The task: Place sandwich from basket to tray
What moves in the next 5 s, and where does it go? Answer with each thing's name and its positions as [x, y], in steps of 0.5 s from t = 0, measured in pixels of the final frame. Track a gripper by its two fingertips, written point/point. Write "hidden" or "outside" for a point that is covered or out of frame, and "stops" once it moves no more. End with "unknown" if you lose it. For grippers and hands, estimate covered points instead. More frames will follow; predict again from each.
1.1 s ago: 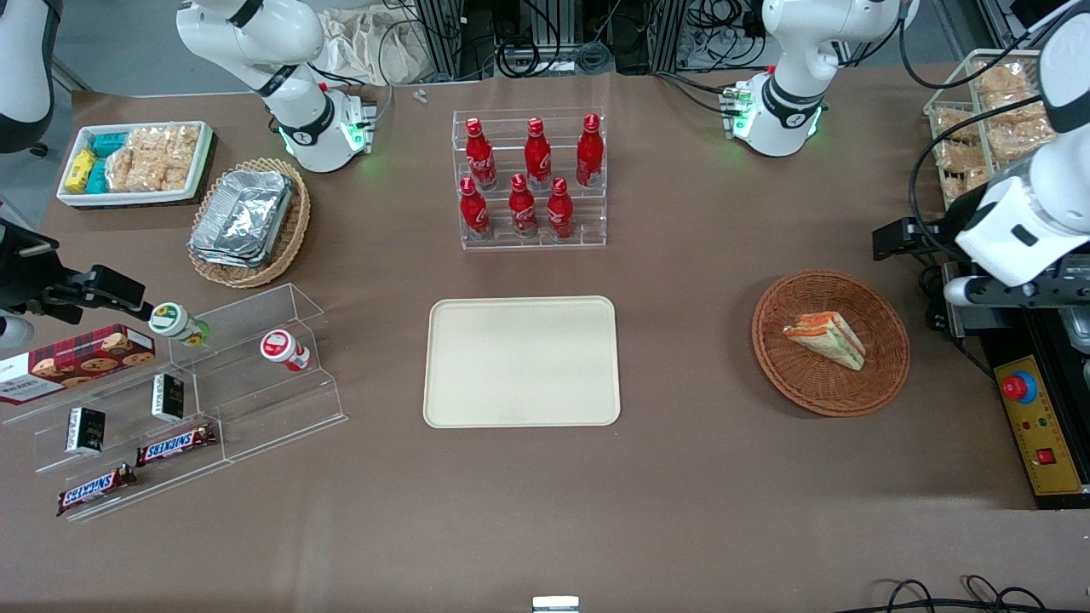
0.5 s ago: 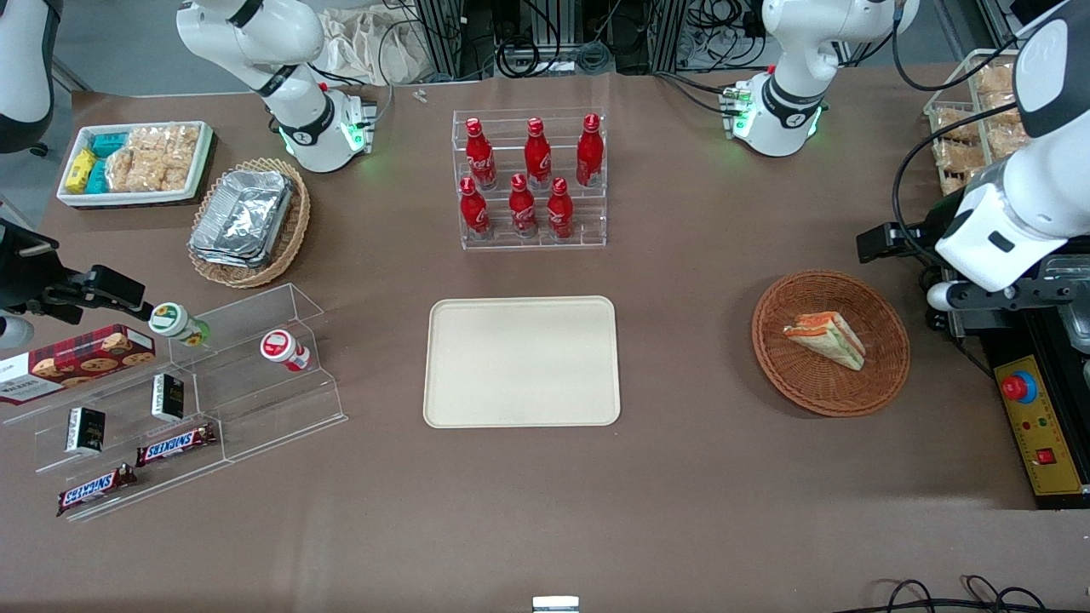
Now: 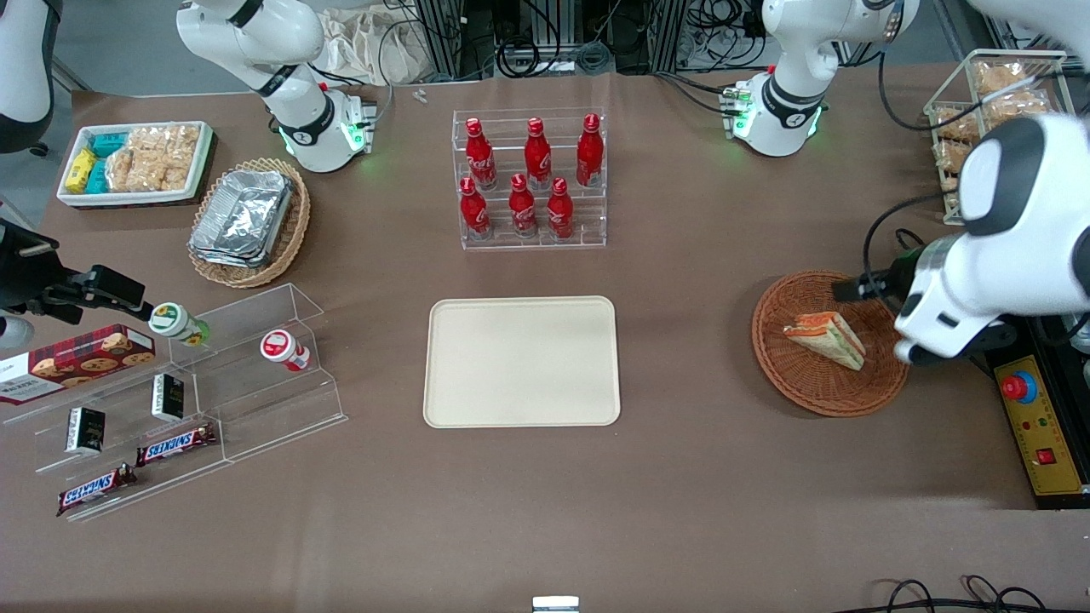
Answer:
triangular wrapped sandwich: [828, 337] [828, 337] [828, 337] [828, 337] [829, 335] [831, 316] [754, 316] [669, 344] [629, 354] [613, 354] [598, 354]
gripper: [838, 290]/[897, 276] [808, 335]/[852, 305] [814, 340]/[849, 305] [812, 345]/[845, 311] [828, 336]/[840, 324] [838, 304]/[847, 298] [754, 299]/[763, 296] [658, 317]/[666, 316] [607, 324]/[615, 325] [598, 333]/[605, 334] [580, 338]/[616, 339]

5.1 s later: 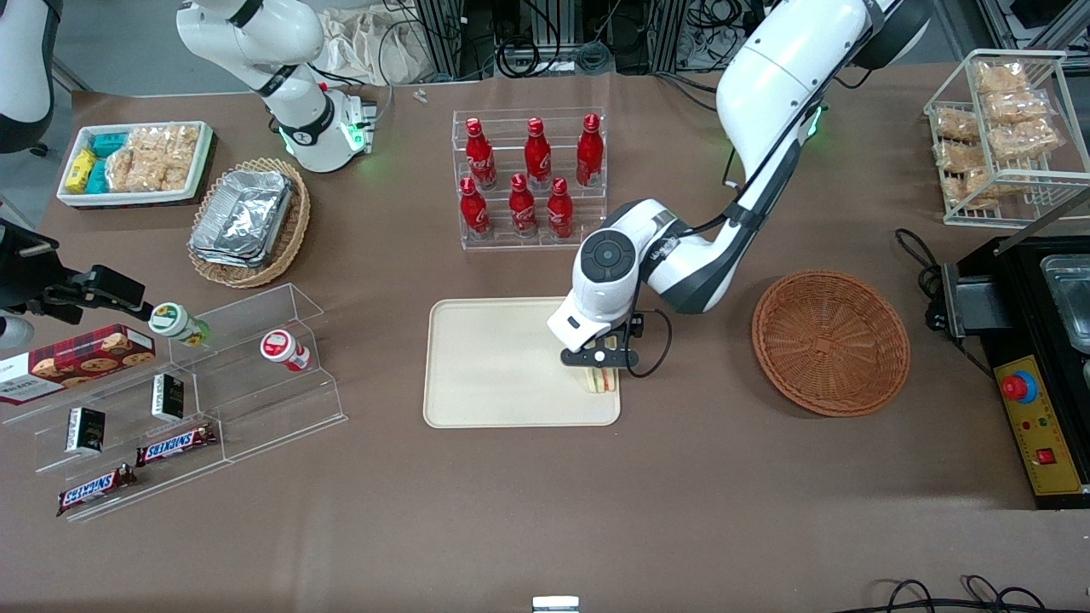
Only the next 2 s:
gripper: [578, 339]/[617, 340] [595, 335]/[646, 329] [697, 311]/[757, 305] [813, 278]/[877, 272] [854, 249]/[921, 245]

